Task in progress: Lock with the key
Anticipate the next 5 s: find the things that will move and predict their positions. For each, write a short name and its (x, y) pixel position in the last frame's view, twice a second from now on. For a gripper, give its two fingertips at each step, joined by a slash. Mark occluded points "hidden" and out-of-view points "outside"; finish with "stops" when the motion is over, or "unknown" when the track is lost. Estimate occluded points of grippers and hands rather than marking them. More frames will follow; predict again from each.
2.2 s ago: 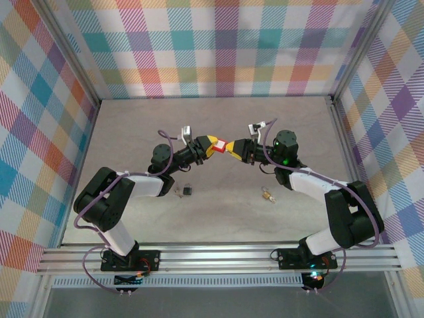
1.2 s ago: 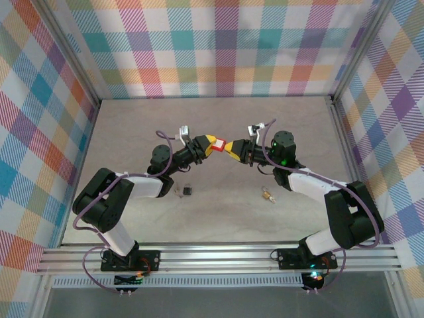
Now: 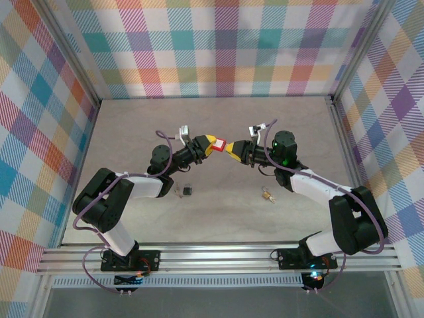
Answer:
red padlock: (216, 144) (216, 144) (216, 143) (215, 144) (216, 147) (217, 150) (217, 152) (217, 153) (209, 146) (196, 133) (203, 136)
silver key: (227, 148) (226, 148) (226, 147) (225, 148) (226, 152) (227, 155) (227, 158) (228, 160) (221, 151) (209, 136) (217, 140)
robot's left gripper: (215, 140)/(215, 138) (215, 140)/(215, 138) (215, 140)/(214, 138) (214, 140)/(214, 138) (215, 143)/(215, 141) (215, 145)/(215, 143) (215, 147)/(215, 145) (215, 148)/(215, 146) (203, 138)/(202, 136) (195, 130)/(194, 128) (202, 134)/(202, 132)
robot's right gripper: (226, 148)/(227, 150) (226, 149)/(227, 150) (226, 149)/(226, 149) (227, 149)/(227, 149) (227, 153)/(227, 153) (228, 156)/(228, 156) (229, 160)/(229, 160) (230, 161)/(230, 161) (233, 169)/(233, 169) (232, 169)/(233, 171) (226, 152)/(229, 159)

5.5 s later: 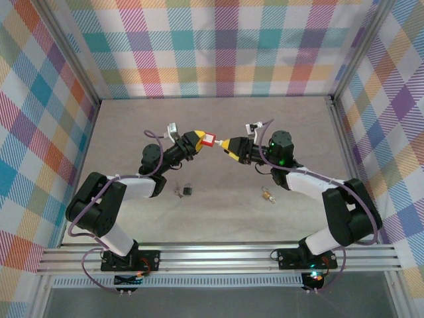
red padlock: (206, 139) (208, 140) (208, 140) (208, 140) (208, 140) (209, 139) (210, 141) (211, 146) (207, 144) (193, 131) (204, 141)
silver key: (219, 142) (221, 144) (221, 144) (221, 144) (221, 143) (221, 144) (222, 146) (224, 152) (226, 157) (235, 160) (245, 159)
robot's left gripper: (205, 136)/(205, 134) (207, 137)/(207, 135) (207, 137)/(207, 135) (207, 137)/(207, 135) (207, 135)/(206, 133) (207, 136)/(206, 134) (208, 137)/(208, 135) (210, 140)/(209, 138) (209, 144)/(209, 142) (189, 126)/(188, 124) (204, 139)/(205, 137)
robot's right gripper: (223, 145)/(225, 149) (221, 142)/(222, 146) (221, 143)/(222, 145) (221, 143)/(222, 145) (221, 144)/(221, 145) (222, 145)/(222, 145) (224, 148)/(224, 148) (226, 152)/(226, 152) (228, 157)/(228, 157) (236, 162)/(236, 162) (251, 159)/(251, 159)

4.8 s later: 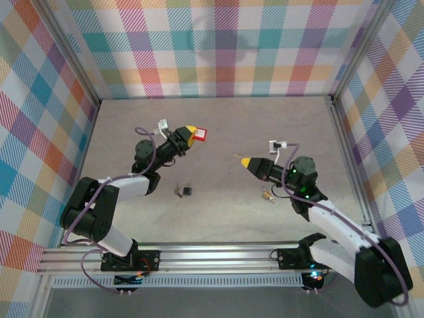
red padlock: (197, 134) (215, 152) (218, 171) (219, 173) stops
silver key: (240, 158) (252, 160) (255, 164) (255, 165) (253, 166) (252, 166) hidden hidden hidden hidden hidden
robot's left gripper: (196, 131)/(196, 129) (214, 147)/(216, 146) (218, 168)/(221, 167) (219, 171)/(222, 169) (219, 170)/(221, 169) (215, 171)/(221, 169) (208, 160)/(217, 157) (181, 143)/(202, 142) (157, 162)/(180, 164) stops
robot's right gripper: (243, 160)/(243, 160) (255, 163)/(255, 163) (257, 165)/(257, 165) (257, 167)/(257, 167) (255, 168)/(255, 168) (254, 168)/(254, 168) (252, 169)/(252, 169) (251, 171)/(251, 171) (247, 176)/(247, 176) (234, 172)/(234, 172) (230, 171)/(231, 172)

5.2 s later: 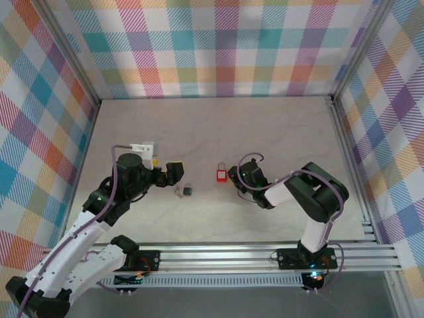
robot's right gripper: (230, 171)/(231, 172) (227, 166)/(232, 173) (228, 166)/(236, 176) (227, 167)/(240, 178) (233, 161)/(254, 169) (254, 172)/(278, 177) (256, 186)/(280, 188) (254, 192)/(277, 193) (254, 195)/(274, 194) (254, 197)/(273, 196) (254, 197)/(271, 196)

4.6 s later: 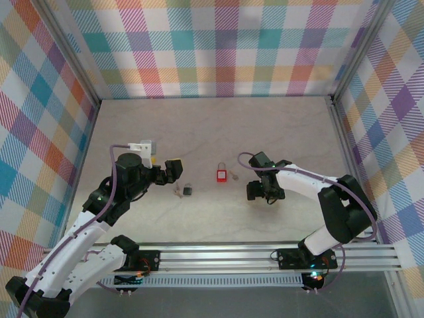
robot's left gripper: (156, 160)/(179, 161) (156, 160)/(179, 161) (156, 159)/(179, 161) (156, 159)/(179, 161) (156, 159)/(179, 161) (156, 159)/(179, 161) (156, 160)/(179, 161) (156, 160)/(179, 161) (156, 159)/(179, 161) (156, 160)/(179, 161) (167, 165)/(187, 163)
robot's right gripper: (253, 196)/(273, 195) (253, 197)/(270, 196) (253, 197)/(268, 196) (254, 197)/(267, 196) (255, 196)/(263, 196) (255, 196)/(261, 196) (255, 195)/(260, 195) (255, 196)/(259, 195) (251, 194)/(256, 194) (249, 193)/(254, 193) (245, 191)/(250, 191)

